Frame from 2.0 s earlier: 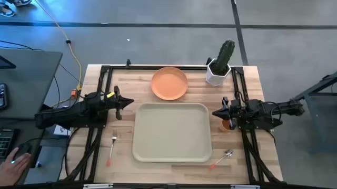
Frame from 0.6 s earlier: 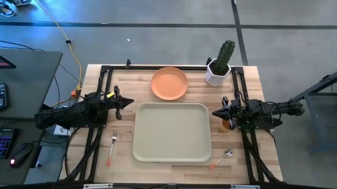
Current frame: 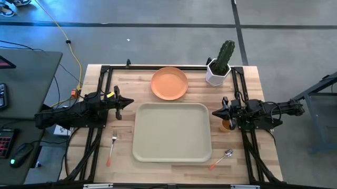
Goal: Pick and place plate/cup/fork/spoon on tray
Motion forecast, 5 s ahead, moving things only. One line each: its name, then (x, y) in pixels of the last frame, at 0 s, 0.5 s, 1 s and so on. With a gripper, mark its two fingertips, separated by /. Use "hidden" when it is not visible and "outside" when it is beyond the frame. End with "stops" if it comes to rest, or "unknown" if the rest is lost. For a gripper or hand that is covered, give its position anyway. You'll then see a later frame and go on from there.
robot's left gripper: (134, 101)/(134, 101) (134, 101)/(134, 101) (132, 95)/(132, 95) (127, 85)/(127, 85) (132, 80)/(132, 80) (137, 75)/(138, 75) (143, 65)/(146, 67) (142, 61)/(145, 63) (137, 66)/(140, 67) (134, 73)/(137, 74) (135, 74)/(139, 75)
robot's right gripper: (212, 113)/(212, 113) (212, 113)/(212, 113) (212, 113)/(212, 113) (221, 92)/(221, 92) (224, 83)/(224, 83) (220, 84)/(220, 84) (205, 87)/(205, 87) (189, 80)/(194, 81) (186, 82)/(191, 82) (184, 87)/(190, 88) (183, 90)/(189, 91)

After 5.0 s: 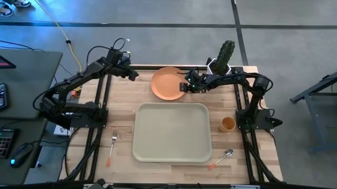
orange plate: (170, 83) (170, 85) (170, 90) (170, 104) (172, 125) (173, 133) stops
robot's left gripper: (135, 74)/(139, 75) (138, 81)/(142, 83) (139, 84)/(143, 87) (143, 96)/(146, 97) (152, 107)/(155, 109) (151, 110)/(154, 113) (154, 86)/(157, 89) (160, 64)/(163, 68) (169, 65)/(171, 70) (167, 69)/(169, 73) (165, 76)/(168, 80)
robot's right gripper: (183, 90)/(189, 91) (185, 90)/(187, 90) (186, 83)/(186, 83) (187, 110)/(187, 110) (189, 124)/(190, 124) (187, 116)/(190, 114) (196, 96)/(199, 94) (206, 94)/(210, 92) (224, 109)/(229, 107) (227, 120)/(230, 116) (227, 119)/(229, 117)

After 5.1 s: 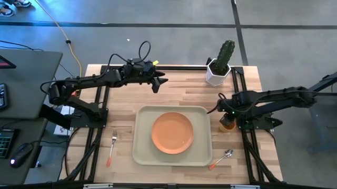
orange cup: (227, 124) (220, 120) (210, 117) (202, 120) (200, 114) (200, 112) (200, 112) (200, 112) (199, 112) (197, 110) (194, 108)
robot's left gripper: (165, 74)/(168, 79) (164, 77)/(167, 81) (161, 79)/(165, 83) (156, 89)/(160, 93) (154, 89)/(157, 93) (150, 91)/(154, 96) (150, 91)/(154, 96) (141, 99)/(145, 104) (138, 113)/(141, 118) (139, 120)/(142, 125) (137, 117)/(141, 122)
robot's right gripper: (227, 120)/(229, 118) (223, 117)/(223, 117) (212, 115)/(212, 115) (205, 116)/(205, 116) (203, 109)/(203, 109) (201, 110)/(204, 107) (203, 102)/(208, 99) (215, 114)/(220, 111) (220, 140)/(226, 140) (214, 149)/(219, 149) (207, 142)/(212, 141)

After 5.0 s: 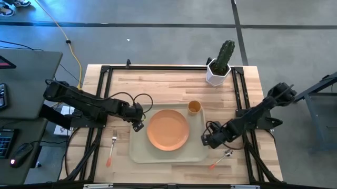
robot's left gripper: (137, 117)/(141, 122) (137, 108)/(141, 113) (138, 104)/(141, 109) (141, 102)/(144, 107) (146, 98)/(149, 102) (147, 90)/(151, 93) (146, 90)/(151, 94) (144, 101)/(148, 104) (144, 102)/(148, 106) (142, 100)/(147, 104) (142, 99)/(146, 103)
robot's right gripper: (207, 142)/(212, 141) (206, 138)/(212, 137) (209, 137)/(214, 136) (208, 137)/(214, 136) (211, 135)/(216, 134) (216, 142)/(221, 142) (230, 147)/(236, 146) (228, 151)/(233, 149) (231, 158)/(235, 156) (231, 157)/(234, 155) (233, 156)/(234, 156)

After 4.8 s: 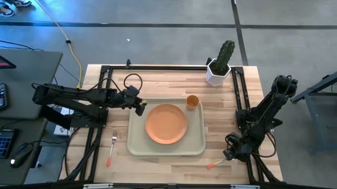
spoon with orange handle: (221, 161) (219, 160) (218, 153) (201, 131) (191, 124) (182, 120) (176, 117) (177, 114) (170, 111) (154, 115) (137, 120)
robot's left gripper: (142, 100)/(147, 104) (143, 100)/(147, 104) (153, 106)/(155, 107) (167, 102)/(168, 107) (179, 111)/(179, 116) (182, 109)/(183, 113) (182, 109)/(183, 113) (183, 107)/(183, 108) (179, 100)/(179, 100) (146, 101)/(146, 101) (136, 109)/(136, 109)
robot's right gripper: (232, 157)/(234, 156) (233, 156)/(233, 156) (232, 149)/(232, 149) (214, 126)/(214, 126) (196, 115)/(196, 115) (191, 108)/(191, 108) (188, 108)/(188, 108) (186, 108)/(186, 108) (187, 95)/(187, 94) (183, 92)/(187, 88) (183, 91)/(186, 87)

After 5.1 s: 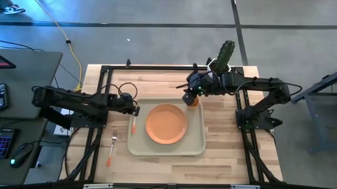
robot's left gripper: (135, 110)/(135, 110) (135, 112)/(136, 112) (138, 113)/(140, 114) (129, 100)/(130, 102) (115, 98)/(115, 101) (113, 101)/(113, 108) (110, 107)/(112, 112) (118, 110)/(120, 114) (121, 113)/(124, 116) (121, 117)/(124, 121) (116, 129)/(118, 133)
robot's right gripper: (184, 90)/(188, 87) (184, 98)/(187, 94) (173, 123)/(175, 119) (144, 125)/(148, 118) (120, 123)/(125, 117) (124, 124)/(129, 118) (126, 120)/(131, 115) (140, 109)/(145, 103) (144, 118)/(147, 111) (161, 117)/(163, 112) (164, 119)/(167, 113)

